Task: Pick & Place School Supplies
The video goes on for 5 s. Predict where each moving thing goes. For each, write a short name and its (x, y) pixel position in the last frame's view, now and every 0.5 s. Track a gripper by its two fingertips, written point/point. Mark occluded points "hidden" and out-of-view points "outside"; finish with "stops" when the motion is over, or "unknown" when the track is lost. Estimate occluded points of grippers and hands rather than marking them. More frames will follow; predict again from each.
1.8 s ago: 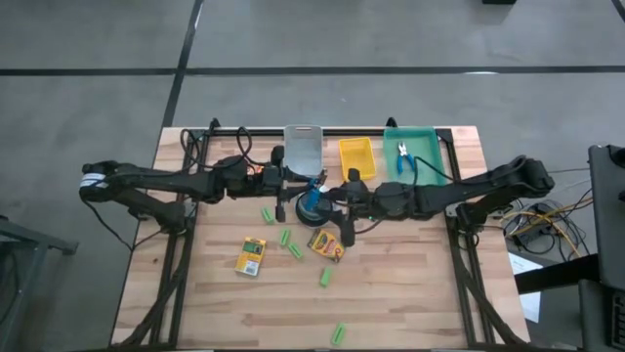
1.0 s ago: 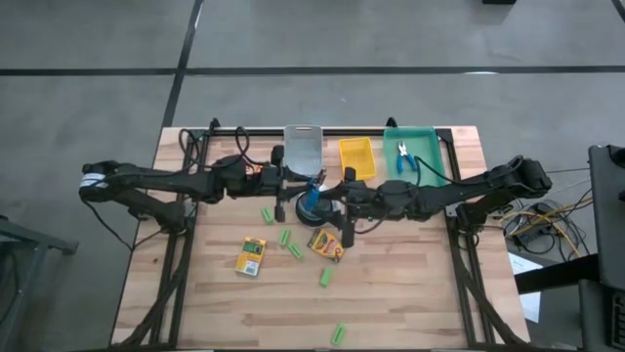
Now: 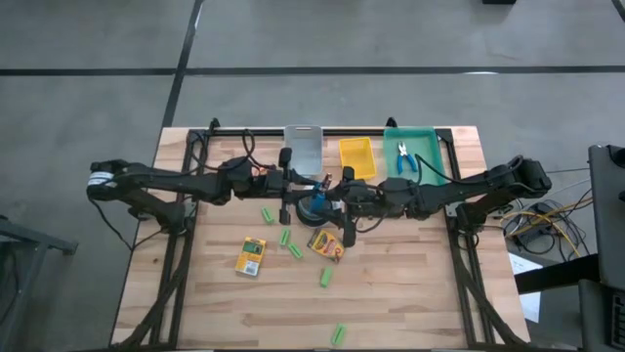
blue-handled pliers: (320, 194) (321, 195) (321, 196) (321, 197) (321, 197) (322, 197) (327, 196) (355, 182) (395, 161) (401, 158) (407, 154)
robot's left gripper: (321, 183)/(321, 188) (321, 183)/(321, 188) (321, 183)/(321, 188) (321, 180)/(321, 189) (321, 178)/(321, 191) (316, 175)/(317, 187) (294, 177)/(295, 189) (283, 186)/(283, 197) stops
robot's right gripper: (311, 210)/(312, 198) (311, 206)/(312, 202) (311, 206)/(312, 202) (312, 206)/(312, 202) (312, 207)/(312, 203) (313, 206)/(313, 202) (313, 206)/(314, 202) (347, 184)/(348, 181) (393, 161)/(395, 160) (406, 151)/(409, 150) (414, 146)/(417, 146)

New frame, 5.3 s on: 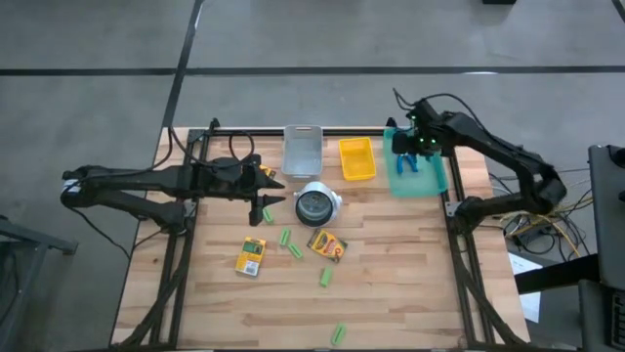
robot's left gripper: (283, 186)/(285, 197) (283, 187)/(285, 197) (282, 190)/(283, 200) (282, 190)/(284, 200) (282, 190)/(284, 200) (284, 188)/(286, 198) (287, 178)/(289, 188) (285, 166)/(288, 177) (275, 166)/(277, 178) (265, 174)/(266, 185) (266, 181)/(265, 194)
robot's right gripper: (409, 152)/(412, 153) (403, 169)/(406, 169) (403, 171)/(406, 171) (403, 171)/(407, 171) (400, 170)/(409, 170) (397, 149)/(404, 149) (391, 134)/(398, 132) (377, 166)/(383, 163) (359, 203)/(363, 199) (354, 229)/(359, 227) (349, 252)/(354, 253)

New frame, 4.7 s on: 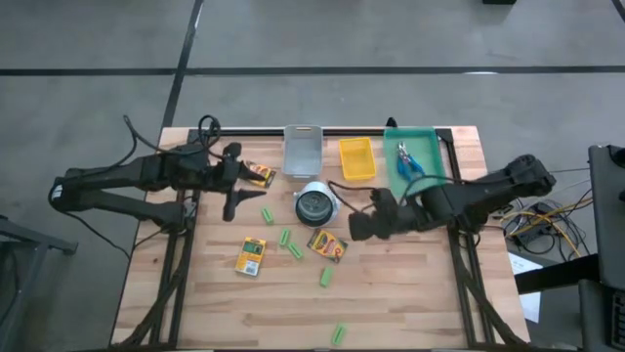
robot's right gripper: (354, 231)/(360, 230) (344, 269)/(349, 270) (330, 300)/(336, 299) (346, 315)/(352, 314) (347, 316)/(351, 313) (350, 317)/(348, 312) (347, 300)/(345, 295) (344, 321)/(339, 315) (347, 332)/(340, 327) stops

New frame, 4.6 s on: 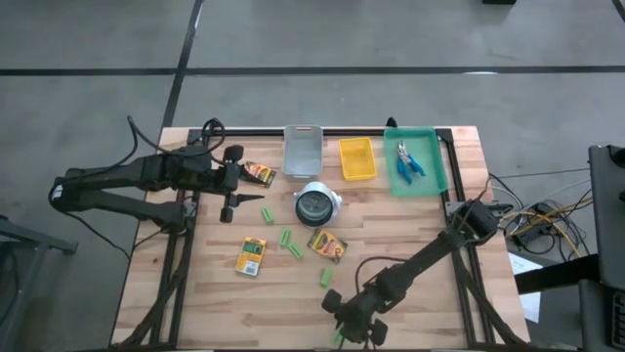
green battery pair: (338, 334) (338, 334) (338, 334) (338, 335) (339, 335) (338, 324) (342, 292) (344, 253) (342, 214) (344, 177) (355, 156)
robot's right gripper: (345, 336)/(337, 330) (346, 336)/(338, 330) (341, 340)/(333, 333) (342, 339)/(334, 333) (340, 337)/(337, 334) (337, 324)/(334, 321) (340, 298)/(337, 294) (346, 267)/(345, 261) (339, 220)/(340, 215) (342, 178)/(344, 174) (353, 156)/(355, 153)

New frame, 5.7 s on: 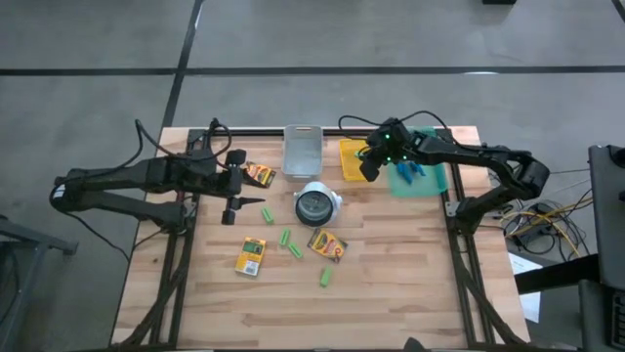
robot's right gripper: (360, 159)/(361, 156) (356, 164)/(358, 161) (356, 168)/(358, 164) (354, 168)/(358, 163) (352, 152)/(355, 146) (357, 161)/(356, 152) (352, 215)/(347, 206) (347, 254)/(341, 246) (337, 275)/(331, 267) (332, 278)/(326, 272) (329, 276)/(323, 270)

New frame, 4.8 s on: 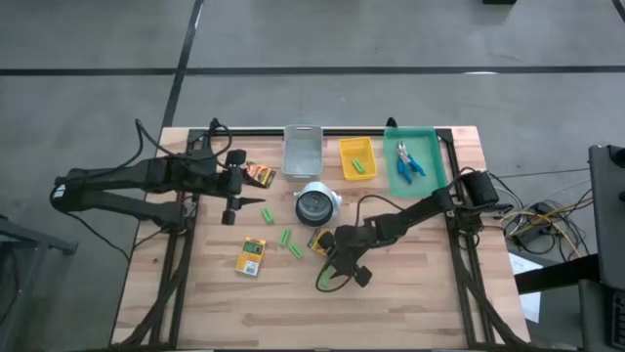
green battery pair: (325, 277) (325, 277) (324, 278) (324, 277) (326, 269) (332, 241) (337, 213) (345, 178) (352, 149) (353, 153) (353, 156)
robot's right gripper: (329, 278)/(323, 271) (329, 277)/(323, 271) (327, 279)/(322, 273) (326, 277)/(323, 274) (325, 274)/(322, 270) (331, 261)/(328, 257) (339, 219)/(338, 214) (345, 175)/(346, 170) (351, 153)/(353, 148) (351, 158)/(353, 154) (352, 161)/(354, 158)

